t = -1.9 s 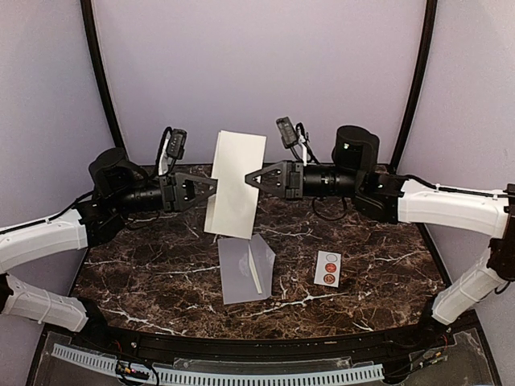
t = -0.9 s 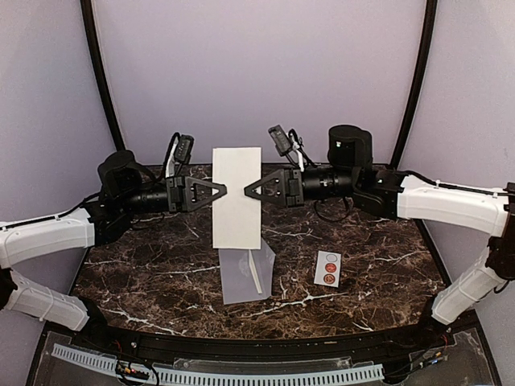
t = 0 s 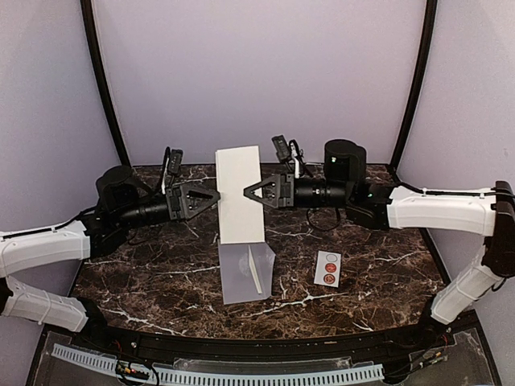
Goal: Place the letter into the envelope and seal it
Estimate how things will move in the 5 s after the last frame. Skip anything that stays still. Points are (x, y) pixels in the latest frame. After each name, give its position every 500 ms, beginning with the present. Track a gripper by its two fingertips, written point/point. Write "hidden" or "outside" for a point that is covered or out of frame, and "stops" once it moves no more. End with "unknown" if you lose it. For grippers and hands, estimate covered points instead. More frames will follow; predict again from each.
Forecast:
folded cream letter: (240, 195) (266, 230) (269, 253) (267, 246) (254, 246) (250, 251) (236, 217) (223, 182) (224, 183) (232, 205) (234, 235)
robot's left gripper: (215, 199)/(218, 195) (207, 252)/(217, 245) (211, 265)/(221, 258) (210, 260)/(222, 254) (215, 196)/(225, 200) (227, 227)/(227, 227) (207, 195)/(207, 195) (192, 177)/(191, 177) (187, 180)/(187, 180) (172, 171)/(184, 165) (225, 213)/(233, 222)
robot's right gripper: (246, 191)/(246, 192) (270, 234)/(270, 234) (271, 252)/(272, 252) (272, 249)/(272, 249) (250, 233)/(250, 233) (252, 248)/(252, 248) (273, 214)/(288, 216) (256, 198)/(261, 202) (254, 190)/(254, 190) (265, 195)/(265, 195) (260, 240)/(260, 240)

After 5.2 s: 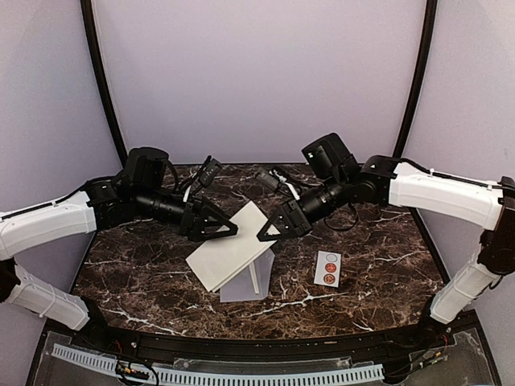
folded cream letter: (233, 246) (225, 237) (222, 199) (221, 195) (233, 203) (263, 229) (272, 246) (273, 253) (271, 258) (270, 262) (269, 263)
robot's left gripper: (231, 221)/(236, 230) (230, 222)/(230, 222) (215, 179)/(215, 179) (213, 177)/(213, 177) (210, 200)/(218, 194) (201, 254)/(217, 245) (206, 270)/(220, 264) (213, 273)/(224, 267) (218, 275)/(227, 269) stops
robot's right gripper: (259, 238)/(259, 238) (261, 221)/(274, 217) (240, 205)/(249, 210) (225, 195)/(228, 198) (240, 199)/(240, 199) (267, 229)/(267, 229) (274, 247)/(275, 247) (277, 254)/(277, 254) (277, 259)/(278, 259) (274, 262)/(274, 262) (271, 260)/(271, 260)

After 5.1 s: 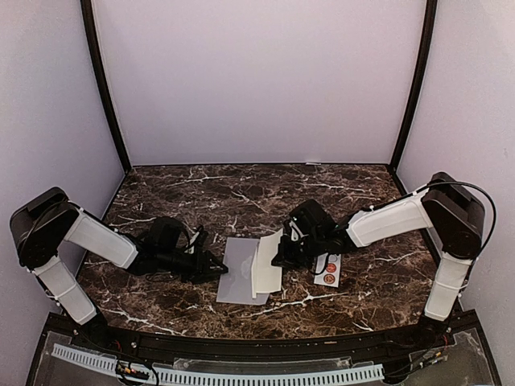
folded cream letter: (269, 263) (270, 269) (267, 260) (269, 254) (270, 249) (274, 230) (276, 238) (277, 250) (275, 260) (270, 263) (266, 264)
robot's right gripper: (273, 263)/(273, 263) (275, 268)/(276, 269) (269, 258)/(269, 258) (266, 246)/(266, 246) (272, 255)/(273, 255) (274, 232)/(275, 232) (275, 238)/(275, 238) (279, 250)/(280, 250) (278, 259)/(279, 259) (275, 263)/(275, 263) (270, 264)/(271, 264)

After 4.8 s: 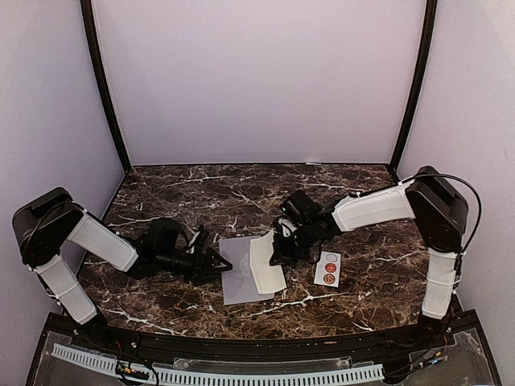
folded cream letter: (267, 264) (265, 264) (262, 264) (261, 265) (261, 265) (260, 265) (257, 266) (253, 267) (248, 268) (245, 269) (243, 270)
robot's right gripper: (272, 263)/(272, 263) (268, 263)/(268, 263) (261, 266)/(262, 266) (261, 260)/(270, 261) (266, 249)/(276, 249) (266, 260)/(272, 260) (265, 261)/(268, 261) (261, 262)/(263, 262) (254, 264)/(256, 265) stops

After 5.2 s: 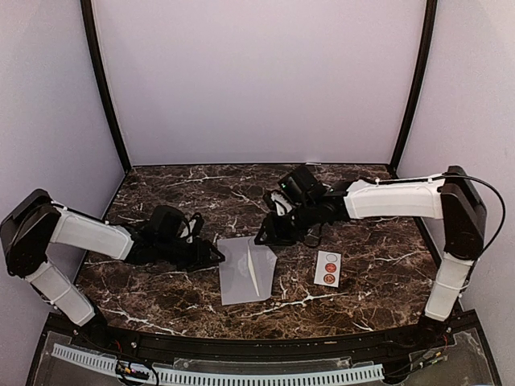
white sheet of round seal stickers: (327, 269) (327, 269) (327, 269) (317, 271) (305, 273) (303, 274) (303, 274) (303, 274) (302, 275) (301, 272) (298, 259)
robot's left gripper: (213, 264)/(224, 259) (208, 252)/(222, 246) (209, 251)/(223, 245) (210, 251)/(224, 245) (229, 249)/(243, 244) (279, 263)/(293, 258) (288, 277)/(302, 271) (287, 275)/(302, 270) (288, 275)/(302, 270) (288, 275)/(302, 270) (281, 257)/(297, 252)
robot's right gripper: (257, 241)/(266, 242) (309, 239)/(333, 242) (324, 253)/(344, 256) (314, 257)/(333, 259) (291, 259)/(309, 261) (305, 254)/(321, 258) (307, 260)/(318, 264) (304, 261)/(314, 265) (303, 264)/(310, 268) (306, 266)/(307, 266) (307, 243)/(307, 243)

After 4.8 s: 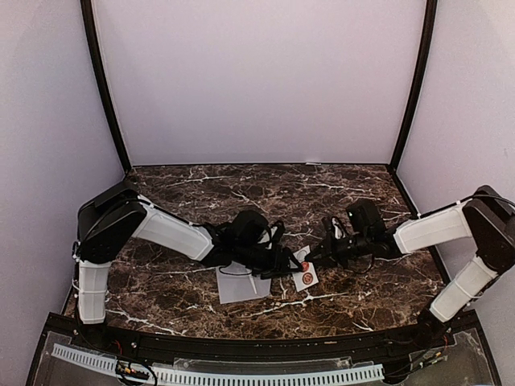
white sheet of round seal stickers: (303, 269) (288, 238) (276, 212) (272, 215) (268, 218) (267, 221) (268, 228) (267, 231) (266, 233) (263, 237) (261, 241)
robot's left gripper: (287, 272)/(301, 267) (267, 204)/(281, 199) (262, 226)/(271, 224) (266, 219)/(268, 218) (266, 217)/(266, 217) (264, 221)/(265, 221) (265, 227)/(265, 227) (266, 228)/(266, 228) (263, 229)/(263, 229) (258, 230)/(259, 230) (258, 242)/(258, 242)
robot's right gripper: (306, 258)/(307, 258) (305, 210)/(305, 210) (282, 202)/(282, 202) (278, 204)/(278, 204) (277, 206)/(277, 207) (289, 196)/(293, 198) (275, 216)/(279, 215) (272, 220)/(275, 220) (273, 219)/(277, 219) (274, 216)/(279, 215) (269, 220)/(276, 220)

